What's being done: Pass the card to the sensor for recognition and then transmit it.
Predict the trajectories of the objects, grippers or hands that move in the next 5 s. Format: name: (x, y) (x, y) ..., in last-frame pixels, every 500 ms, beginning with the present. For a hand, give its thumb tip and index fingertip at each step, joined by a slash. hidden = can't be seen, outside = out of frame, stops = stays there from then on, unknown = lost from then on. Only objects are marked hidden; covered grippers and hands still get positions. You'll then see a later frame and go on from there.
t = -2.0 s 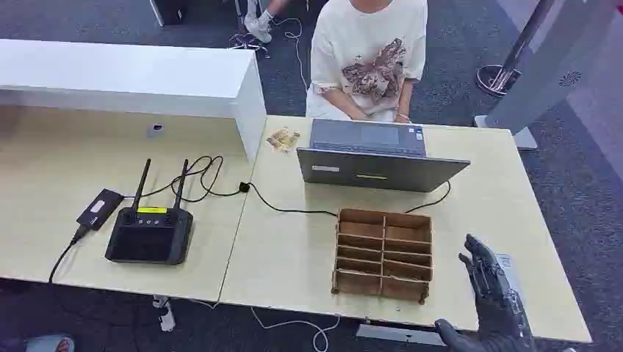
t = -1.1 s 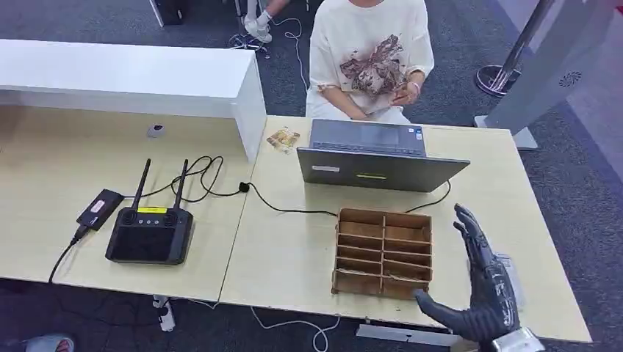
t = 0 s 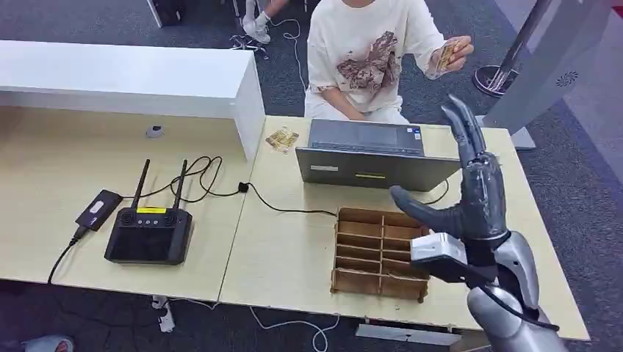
yellow printed card: (446, 55) (426, 57) (403, 53) hidden hidden (440, 69) (440, 70) (438, 74) (455, 67) (496, 90) (533, 127)
robot hand: (393, 190)/(444, 107) (389, 110)/(414, 20) (387, 78)/(408, 12) (397, 76)/(413, 19) (420, 70)/(428, 45) (434, 68)/(438, 56) (435, 68)/(439, 56) (442, 64)/(452, 53) (460, 58)/(475, 51) (505, 84)/(514, 77) (543, 120)/(550, 114)
human hand on the right: (449, 46)/(464, 40) (428, 46)/(440, 41) (401, 41)/(411, 35) (398, 52)/(409, 52) (412, 53)/(426, 57) (419, 57)/(429, 62) (394, 104)/(398, 112) (388, 122)/(390, 129) stops

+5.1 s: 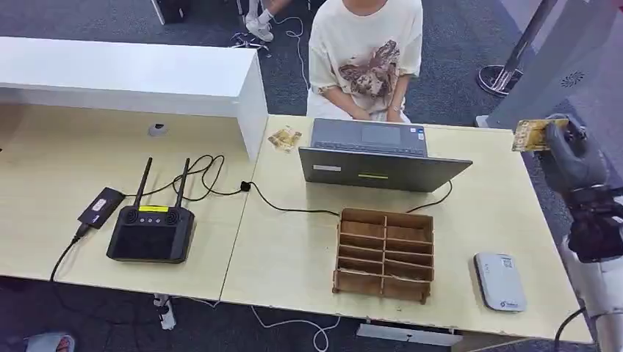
yellow printed card: (540, 134) (559, 219) (543, 268) (524, 282) (516, 286) (513, 288) (510, 290) (511, 292) (514, 293) (518, 293) (531, 279)
robot hand: (550, 127)/(557, 122) (568, 213)/(574, 206) (549, 261)/(556, 254) (529, 274)/(535, 267) (520, 277)/(524, 271) (515, 278)/(519, 273) (512, 281)/(517, 276) (513, 283)/(519, 279) (516, 285)/(522, 279) (520, 286)/(525, 280) (532, 272)/(538, 267)

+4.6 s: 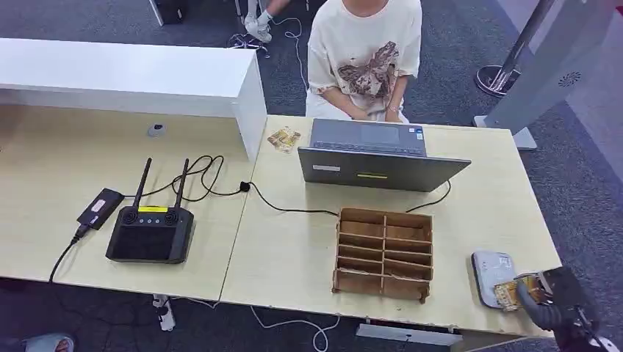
yellow printed card: (519, 293) (533, 276) (548, 259) (546, 214) (545, 169) (533, 116) (487, 59) (459, 56) (450, 69) (445, 76) (428, 75)
robot hand: (521, 286)/(526, 280) (535, 269)/(541, 264) (550, 252)/(556, 247) (549, 207)/(554, 201) (548, 162)/(552, 155) (537, 111)/(541, 102) (488, 62)/(492, 45) (458, 62)/(460, 44) (449, 77)/(457, 49) (443, 88)/(461, 37) (438, 81)/(468, 18)
human hand on the right: (387, 123)/(388, 130) (387, 123)/(388, 130) (387, 123)/(388, 130) (387, 123)/(388, 130) (387, 123)/(388, 130) (387, 123)/(388, 130) (380, 114)/(379, 123) (396, 95)/(397, 106) (438, 82)/(447, 93) (442, 74)/(447, 81) (427, 76)/(436, 86)

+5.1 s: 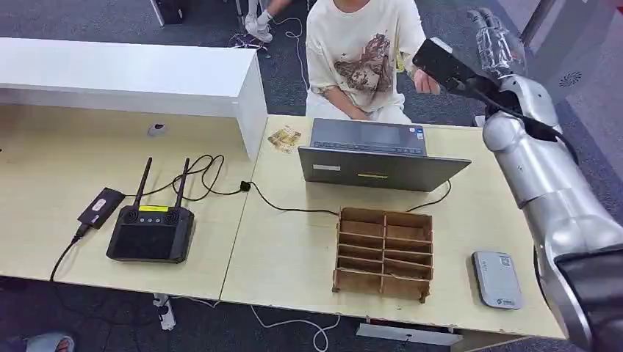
yellow printed card: (419, 73) (391, 96) hidden hidden hidden hidden hidden hidden hidden hidden hidden
robot hand: (439, 76)/(471, 13) (448, 69)/(499, 1) (489, 103)/(535, 41) (544, 225)/(569, 142) (555, 322)/(563, 225) (533, 323)/(540, 237) (507, 323)/(519, 248) (454, 309)/(512, 251) (443, 307)/(493, 250) (432, 306)/(475, 250) (424, 304)/(459, 248)
human hand on the right: (418, 74)/(425, 83) (391, 94)/(390, 104) (391, 124)/(392, 131) stops

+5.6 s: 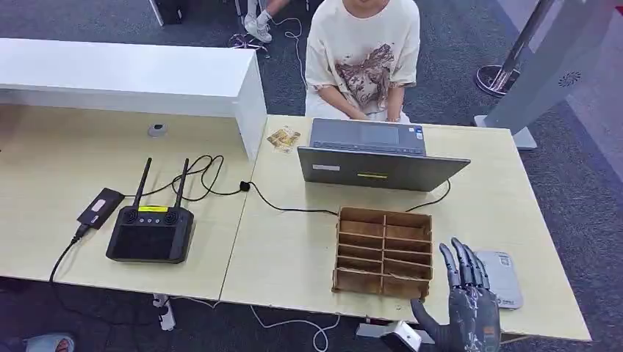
robot hand: (414, 301)/(442, 245) (416, 300)/(435, 243) (412, 300)/(428, 244) (407, 300)/(421, 244) (402, 299)/(413, 244) (397, 298)/(405, 243) (397, 297)/(403, 244) (399, 297)/(406, 245) (404, 297)/(411, 251) (407, 292)/(410, 264) (409, 289)/(411, 274)

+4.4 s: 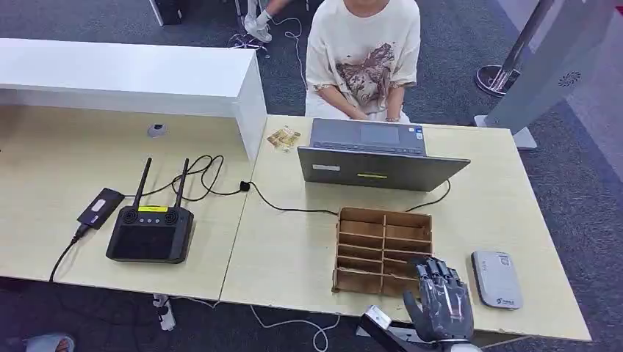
yellow printed card: (406, 279) (409, 279) (410, 280) (410, 278) (407, 272) (400, 267) (401, 258) (404, 222) (403, 171) (397, 138) (393, 119)
robot hand: (407, 293)/(410, 263) (409, 290)/(411, 272) (410, 289)/(411, 277) (409, 285)/(409, 274) (411, 283)/(407, 272) (412, 283)/(405, 272) (415, 277)/(409, 265) (419, 242)/(412, 230) (421, 191)/(414, 179) (413, 155)/(406, 144) (408, 134)/(402, 123)

